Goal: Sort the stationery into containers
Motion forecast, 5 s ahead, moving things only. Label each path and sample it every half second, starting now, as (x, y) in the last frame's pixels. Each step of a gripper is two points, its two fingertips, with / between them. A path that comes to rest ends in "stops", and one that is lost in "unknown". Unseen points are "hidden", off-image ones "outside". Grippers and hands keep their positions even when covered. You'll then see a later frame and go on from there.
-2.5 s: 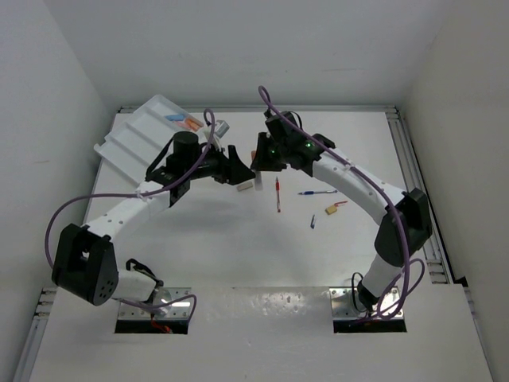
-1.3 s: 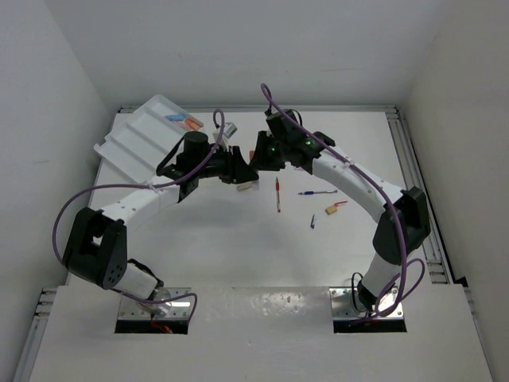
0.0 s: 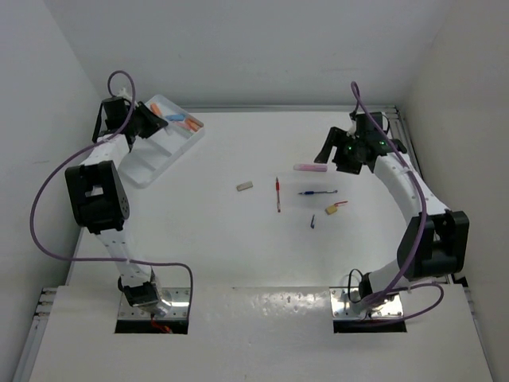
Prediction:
orange highlighter: (161, 119) (171, 128) (177, 134) (177, 134) hidden (177, 134) stops
pink highlighter: (310, 167) (310, 167) (310, 167) (310, 167) (312, 168) (313, 169) hidden hidden (264, 210) stops
left gripper: (168, 124)/(163, 120) (170, 125)/(160, 116) (171, 121)/(157, 110) (186, 129)/(171, 118) (194, 133)/(180, 122) (209, 157)/(196, 146) (235, 175)/(223, 163) (248, 195)/(238, 182) (258, 216)/(251, 201) (260, 221)/(254, 206) (259, 219)/(255, 210)
right gripper: (314, 162)/(334, 165) (318, 168)/(335, 166) (320, 173)/(330, 167) (312, 168)/(325, 167) (310, 168)/(321, 171) (305, 178)/(310, 177) (280, 200)/(283, 196) (271, 210)/(274, 200) (265, 218)/(269, 202) (264, 220)/(267, 202) (260, 217)/(263, 196)

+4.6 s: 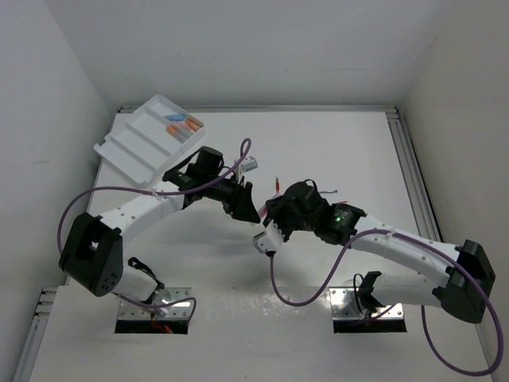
pink highlighter: (264, 209) (260, 210) (212, 148) (161, 115) hidden (157, 134) stops
left gripper: (260, 221)/(254, 206) (259, 218)/(255, 212) (213, 158)/(209, 153) (168, 123)/(163, 120) (165, 122)/(158, 116) (167, 118)/(155, 108) (231, 158)/(236, 138) (241, 191)/(261, 171) (242, 192)/(260, 176) (225, 186)/(233, 179) (152, 155)/(151, 148)
right gripper: (264, 220)/(267, 202) (259, 216)/(262, 194) (285, 192)/(289, 179) (324, 204)/(338, 200) (327, 207)/(341, 205) (328, 201)/(343, 198) (330, 202)/(346, 199) (337, 212)/(352, 209) (336, 213)/(352, 210) (335, 213)/(351, 210) (330, 213)/(347, 210)

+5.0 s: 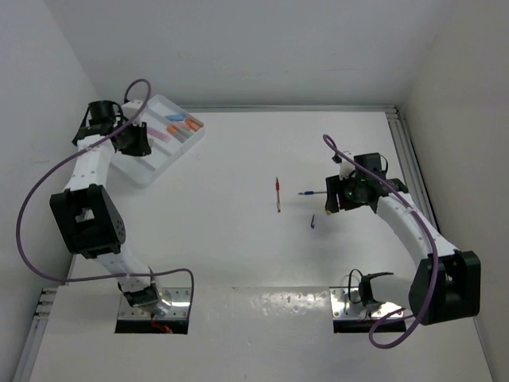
yellow eraser: (331, 209) hidden hidden (331, 209) (331, 209) (331, 209) (331, 209) (327, 210) (300, 190) (291, 167) (289, 157)
left gripper: (150, 154)/(149, 147) (144, 175)/(141, 170) (137, 170)/(137, 165) (127, 167)/(144, 166) (142, 163)/(157, 161) (144, 165)/(159, 162) (146, 165)/(161, 162) (150, 167)/(164, 163) (190, 168)/(199, 161) (225, 161)/(235, 154) (267, 159)/(265, 150)
right gripper: (330, 213)/(347, 210) (329, 216)/(346, 213) (330, 220)/(346, 217) (333, 219)/(348, 218) (332, 219)/(353, 221) (322, 213)/(343, 216) (322, 208)/(339, 211) (322, 209)/(333, 210) (295, 187)/(304, 190) (286, 163)/(296, 170) (284, 152)/(293, 161)

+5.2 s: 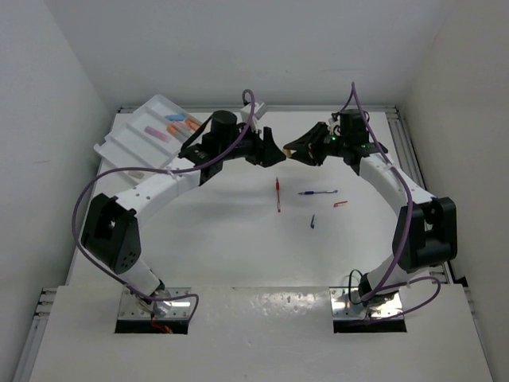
yellow eraser: (288, 153) (288, 153) hidden (266, 148) hidden (118, 161) (116, 156) (115, 154) hidden hidden hidden
left gripper: (286, 158)/(278, 149) (289, 157)/(283, 148) (283, 156)/(280, 149) (228, 150)/(228, 145) (132, 151)/(136, 148) (118, 157)/(124, 156) (117, 156)/(129, 155) (130, 142)/(148, 137) (146, 138)/(160, 127) (154, 144)/(162, 131) (156, 147)/(161, 133)
right gripper: (283, 147)/(291, 158) (284, 147)/(291, 158) (284, 149)/(291, 160) (290, 158)/(301, 168) (308, 177)/(321, 180) (309, 186)/(323, 187) (310, 189)/(324, 190) (304, 191)/(318, 188) (285, 184)/(298, 180) (274, 180)/(285, 179) (274, 185)/(282, 185)

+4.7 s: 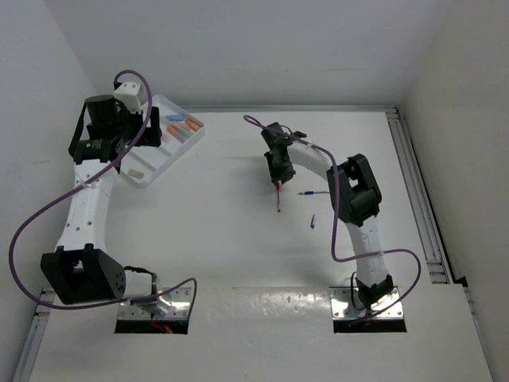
red pen: (278, 195) (279, 195) (306, 200) (356, 226) (377, 234) (380, 230) (376, 220) stops
left gripper: (156, 146)/(161, 132) (156, 147)/(161, 134) (168, 153)/(177, 138) (201, 163)/(213, 148) (237, 190)/(260, 167) (288, 204)/(313, 187) (322, 203)/(344, 187) (324, 213)/(345, 197) (329, 212)/(348, 197) (331, 210)/(344, 198) (332, 211)/(345, 199)
right gripper: (274, 183)/(283, 183) (275, 187)/(280, 186) (297, 191)/(303, 190) (349, 216)/(354, 215) (371, 221)/(376, 221) (377, 221)/(381, 219) (374, 208)/(379, 208) (373, 207)/(378, 208) (375, 208)/(379, 209) (375, 205)/(379, 207) (375, 204)/(379, 205)

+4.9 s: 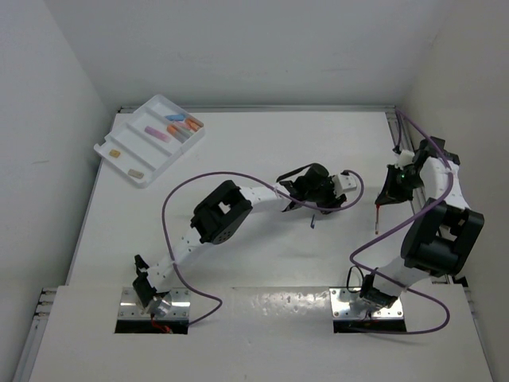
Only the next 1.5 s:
red pen: (377, 216) (377, 217) (365, 208) (353, 199)
red pen cap: hidden (340, 204) (320, 194) (299, 185)
left gripper: (332, 212)/(345, 199) (336, 207)/(341, 202) (315, 198)/(319, 193) (293, 189)/(296, 184)
right gripper: (375, 204)/(379, 205) (375, 205)/(379, 207) (360, 197)/(365, 200) (346, 189)/(351, 193)

